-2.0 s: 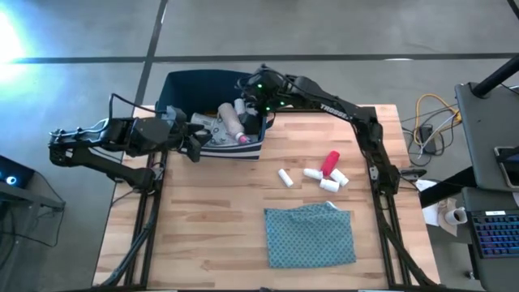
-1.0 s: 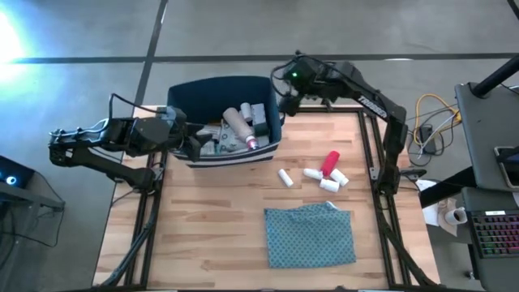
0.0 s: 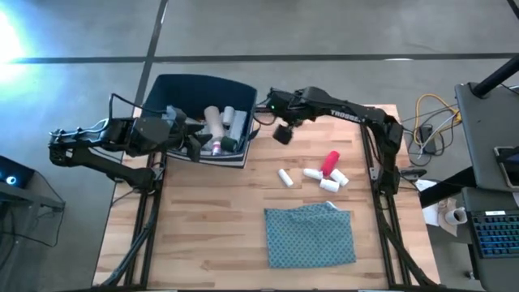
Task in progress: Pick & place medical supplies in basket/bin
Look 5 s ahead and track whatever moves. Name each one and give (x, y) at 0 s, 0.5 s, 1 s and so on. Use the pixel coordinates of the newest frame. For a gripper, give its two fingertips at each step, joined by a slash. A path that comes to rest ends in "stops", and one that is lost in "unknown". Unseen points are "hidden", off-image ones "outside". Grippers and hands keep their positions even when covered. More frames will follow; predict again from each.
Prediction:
slim white bottle: (285, 178) (285, 178) (286, 177) (284, 170) (275, 135) (249, 127) (231, 118) (227, 116) stops
robot's right gripper: (284, 129)/(292, 116) (294, 166)/(302, 154) (280, 180)/(290, 171) (287, 179)/(293, 174) (278, 141)/(279, 140) (236, 109)/(237, 107) (234, 120)/(241, 109) (283, 148)/(287, 132) (302, 165)/(307, 150) (309, 176)/(314, 160) (308, 181)/(314, 169)

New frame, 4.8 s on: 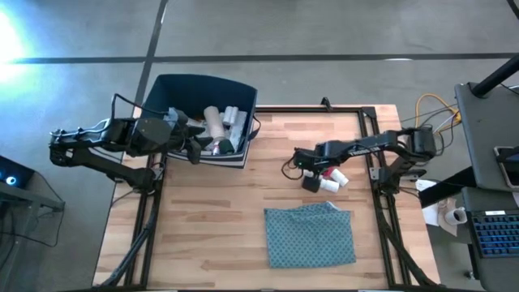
small white bottle: (313, 174) (313, 174) (313, 174) (313, 174) (313, 174) (313, 174) (313, 173) (314, 172) (290, 148) (262, 131) (240, 130)
robot's right gripper: (309, 180)/(314, 165) (301, 166)/(304, 161) (269, 106)/(269, 106) (225, 117)/(227, 114) (261, 125)/(267, 116) (309, 163)/(316, 153) (312, 177)/(319, 165) (314, 178)/(320, 172) (293, 168)/(294, 167) (243, 120)/(245, 118) (233, 129)/(240, 118)

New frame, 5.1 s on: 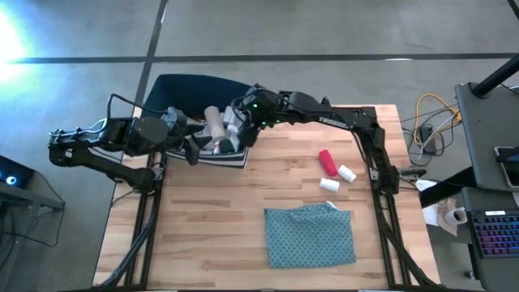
navy striped fabric basket: (200, 120) (221, 122) (221, 122) (221, 122) (221, 122) (220, 123) (218, 125) (217, 124) stops
slim white bottle: (227, 116) (248, 117) (248, 117) (248, 117) (248, 117) (248, 117) (247, 118) stops
small white bottle: (235, 130) (257, 133) (257, 135) (257, 135) (257, 135) (257, 136) stops
robot's left gripper: (205, 128)/(212, 137) (205, 128)/(212, 137) (204, 127)/(212, 136) (199, 137)/(204, 147) (205, 150)/(205, 163) (202, 155)/(202, 168) (203, 174)/(199, 186) (177, 165)/(168, 181) (171, 207)/(156, 214) (195, 206)/(186, 213) (210, 174)/(209, 184)
robot's right gripper: (239, 129)/(248, 117) (264, 125)/(273, 112) (315, 151)/(328, 145) (311, 158)/(323, 154) (310, 153)/(322, 149) (310, 153)/(322, 149) (310, 154)/(323, 149) (310, 153)/(323, 149) (312, 154)/(326, 150) (315, 155)/(328, 151) (315, 158)/(328, 153)

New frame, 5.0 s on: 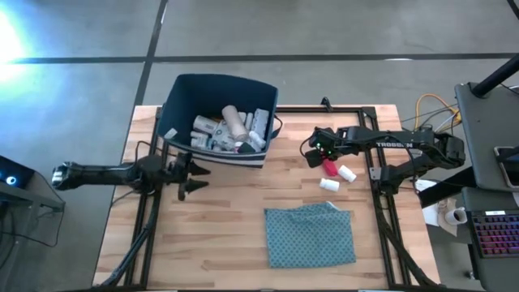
red bottle: (328, 163) (328, 163) (328, 163) (327, 163) (324, 157) (290, 122) (260, 105) (254, 110) stops
robot's left gripper: (210, 174)/(209, 184) (210, 168)/(210, 177) (205, 165)/(203, 174) (205, 174)/(202, 184) stops
robot's right gripper: (315, 158)/(328, 153) (315, 158)/(328, 153) (322, 157)/(335, 153) (320, 166)/(332, 160) (324, 164)/(329, 162) (294, 111)/(297, 110) (245, 107)/(250, 104) (248, 115)/(258, 101) (266, 126)/(277, 109) (318, 163)/(326, 147) (329, 196)/(334, 179)

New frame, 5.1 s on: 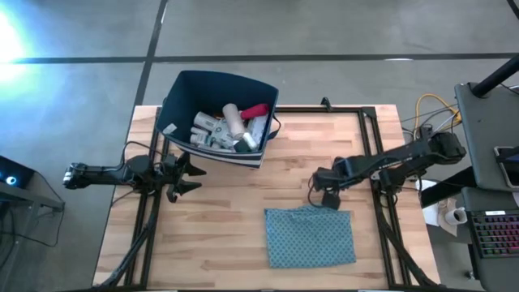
navy striped fabric basket: (219, 118) (219, 118) (219, 118) (219, 118) (222, 118) (232, 120) (239, 122) stops
small white bottle: (250, 141) (250, 141) (250, 141) (250, 141) (252, 141) (262, 142) (270, 146) (264, 148) stops
red bottle: (255, 111) (255, 111) (255, 111) (255, 111) (257, 111) (266, 113) (274, 116) stops
white pill bottle: hidden hidden (312, 171) (258, 147) (216, 134) (213, 140) (229, 148) hidden hidden hidden hidden
white pill bottle: hidden hidden (347, 174) (347, 174) (347, 174) (347, 174) (347, 174) (347, 174) (347, 174) hidden (273, 101)
robot's right gripper: (327, 195)/(332, 178) (328, 194)/(333, 179) (307, 184)/(312, 180) (263, 118)/(269, 113) (257, 117)/(267, 105) (302, 128)/(315, 119) (312, 127)/(326, 121) (340, 174)/(353, 169) (342, 179)/(353, 172) (322, 156)/(330, 155) (279, 100)/(286, 97)

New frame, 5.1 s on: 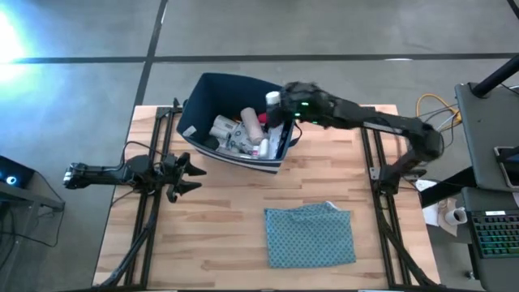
navy striped fabric basket: (239, 122) (239, 122) (239, 122) (239, 122) (239, 122) (243, 112) stops
small white bottle: (264, 148) (264, 148) (264, 148) (264, 148) (264, 148) (270, 130) stops
red bottle: (272, 117) (272, 117) (272, 116) (272, 116) (272, 116) (268, 99) stops
white pill bottle: (273, 101) (263, 120) (263, 120) (263, 121) (263, 121) (262, 106) stops
robot's right gripper: (268, 104)/(276, 100) (267, 100)/(282, 89) (324, 96)/(341, 94) (299, 161)/(311, 157) (275, 178)/(283, 174) (288, 154)/(299, 152) (321, 183)/(332, 176) (332, 185)/(343, 180) (309, 175)/(319, 168) (306, 171)/(307, 160) (328, 168)/(327, 160)

